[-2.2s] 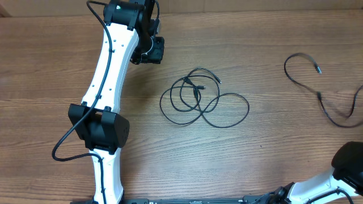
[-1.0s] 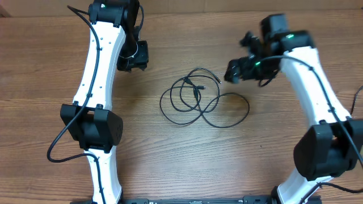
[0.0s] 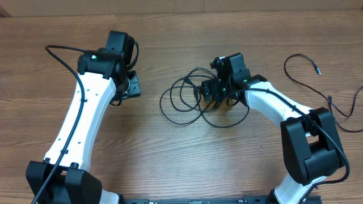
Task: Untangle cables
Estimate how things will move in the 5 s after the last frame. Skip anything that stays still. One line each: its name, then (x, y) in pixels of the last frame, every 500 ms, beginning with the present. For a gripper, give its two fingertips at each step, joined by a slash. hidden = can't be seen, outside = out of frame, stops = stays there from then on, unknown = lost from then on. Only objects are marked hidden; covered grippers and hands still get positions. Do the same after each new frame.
black cable with silver USB plug: (205, 102) (206, 94) (208, 86) (212, 68) (213, 40) (216, 40) (223, 39) (228, 42) (236, 65) (237, 84) (237, 84)
thin black cable: (194, 95) (194, 91) (193, 86) (196, 77) (202, 71) (204, 74) (206, 74) (209, 75) (211, 76) (215, 76) (215, 76)
robot's right gripper: (202, 90)/(222, 85) (207, 93)/(220, 91) (211, 94)/(211, 94) (209, 40)/(209, 40) (215, 9)/(215, 9) outside outside outside (279, 13)/(279, 13) (259, 31)/(282, 26) (234, 57)/(259, 63)

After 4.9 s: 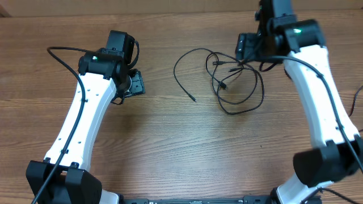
black cable with silver USB plug: (237, 84) (237, 84) (237, 84) (237, 80) (236, 74) (246, 63) (295, 43) (310, 50) (279, 37) (271, 38) (264, 39)
thin black cable: (215, 76) (215, 76) (215, 76) (215, 76) (216, 76) (217, 77) (220, 78) (229, 79) (225, 78) stops
robot's right gripper: (238, 54)/(262, 58) (225, 65)/(250, 74) (226, 72)/(241, 82) (226, 80)/(234, 87) (231, 82)/(231, 82) (251, 33)/(251, 33) outside outside outside (352, 18)/(352, 18) outside

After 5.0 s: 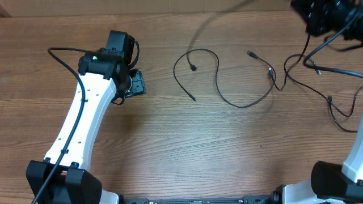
black cable with silver USB plug: (264, 39) (329, 40) (336, 48) (353, 91) (339, 86) (336, 86) stops
thin black cable: (224, 78) (223, 78) (223, 78) (223, 78) (223, 78) (223, 78) (223, 78) (223, 78) (224, 78) (233, 69) (263, 61)
robot's right gripper: outside outside outside outside outside (307, 40)/(333, 56) (234, 58)/(258, 60) (208, 74)/(228, 70) (218, 79)/(226, 79) (227, 62)/(227, 62) (341, 2)/(341, 2)

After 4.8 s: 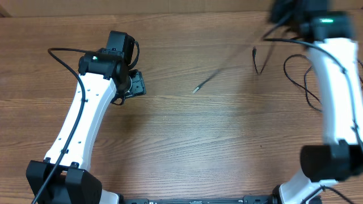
thin black cable: (247, 54) (288, 73) (320, 88) stops
robot's left gripper: (119, 95)/(138, 90) (119, 94)/(139, 89) (119, 88)/(141, 83) (122, 78)/(151, 76) (113, 109)/(143, 106) (95, 120)/(129, 116) (89, 133)/(122, 127) (89, 136)/(123, 130) stops
robot's right gripper: (287, 7)/(287, 7) outside (336, 23)/(362, 38) (246, 56)/(273, 54) (246, 80)/(272, 83) (253, 84)/(281, 84) (259, 91)/(290, 89) (255, 91)/(285, 90) (258, 73)/(289, 71) (266, 88)/(300, 81) (268, 107)/(303, 101)

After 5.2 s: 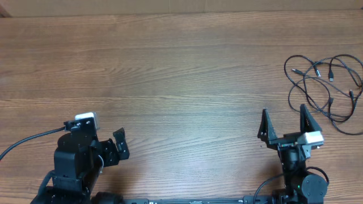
robot's left gripper: (88, 137)/(122, 131) (88, 137)/(122, 130) (88, 137)/(122, 130) (88, 137)/(122, 130) (83, 126)/(117, 119) (81, 116)/(114, 113) (82, 113)/(116, 112) (94, 120)/(125, 120) stops
robot's right gripper: (266, 110)/(300, 105) (256, 116)/(286, 112) stops

